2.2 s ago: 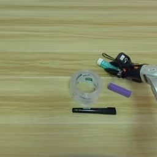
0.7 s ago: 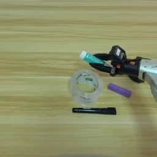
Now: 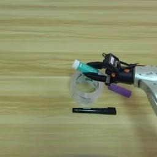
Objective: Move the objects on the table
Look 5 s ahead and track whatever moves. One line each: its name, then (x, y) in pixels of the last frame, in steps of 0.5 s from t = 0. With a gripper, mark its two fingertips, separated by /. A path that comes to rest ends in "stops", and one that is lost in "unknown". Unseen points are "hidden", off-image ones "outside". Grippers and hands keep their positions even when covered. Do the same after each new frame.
green glue stick with white cap: (89, 70) (85, 74) (83, 78) (83, 79) (83, 79) (85, 80) stops
clear tape roll: (86, 87) (86, 87) (87, 88) (87, 88) (87, 88) (89, 87) stops
black two-finger gripper: (85, 64)/(82, 73) (81, 68)/(78, 77) (79, 73)/(76, 82) (79, 73)/(77, 82) (79, 73)/(77, 82) (82, 72)/(78, 82) (83, 65)/(78, 83) (91, 49)/(83, 71) (107, 39)/(95, 57) (120, 43)/(106, 58) (130, 48)/(116, 61)

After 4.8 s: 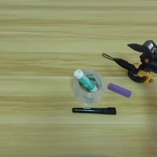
yellow and black tape measure: (139, 73) (139, 73) (140, 73) (141, 73) (141, 71) (136, 66) (126, 66) (120, 75) stops
purple stick: (120, 90) (120, 90) (120, 90) (120, 90) (120, 90) (120, 90) (120, 91) (119, 93) stops
black two-finger gripper: (127, 45)/(113, 59) (135, 53)/(120, 64) (142, 60)/(127, 70) (144, 64)/(129, 76) (143, 63)/(129, 75) (138, 58)/(124, 69) (128, 58)/(114, 71) (121, 67)/(108, 81) (118, 60)/(106, 73) (116, 45)/(102, 60) (113, 58)/(106, 79)

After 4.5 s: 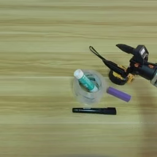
black marker: (94, 111) (94, 111) (94, 111) (94, 111) (94, 111) (94, 111) (94, 111) (94, 112) (94, 111) (94, 100) (100, 68)
black two-finger gripper: (116, 45)/(102, 60) (113, 58)/(106, 79) (111, 71)/(110, 97) (109, 84)/(113, 116) (108, 93)/(112, 122) (106, 96)/(109, 122) (104, 103)/(106, 121) (105, 109)/(106, 118) (105, 108)/(105, 117) (105, 99)/(105, 107) (110, 71)/(109, 78)

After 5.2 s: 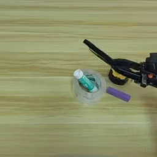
yellow and black tape measure: (120, 75) (120, 75) (120, 75) (120, 75) (120, 75) (120, 75) (121, 73) (122, 72) stops
black marker: (102, 55) (103, 59) (104, 63) (105, 68) (105, 75) (105, 77) (105, 79) (104, 81) stops
black two-finger gripper: (113, 60)/(111, 66) (113, 62)/(111, 69) (113, 65)/(111, 71) (114, 69)/(111, 74) (115, 76)/(112, 81) (116, 77)/(113, 83) (117, 74)/(111, 83) (118, 66)/(109, 81) (128, 47)/(116, 63) (156, 33)/(134, 36) (156, 54)/(135, 55)

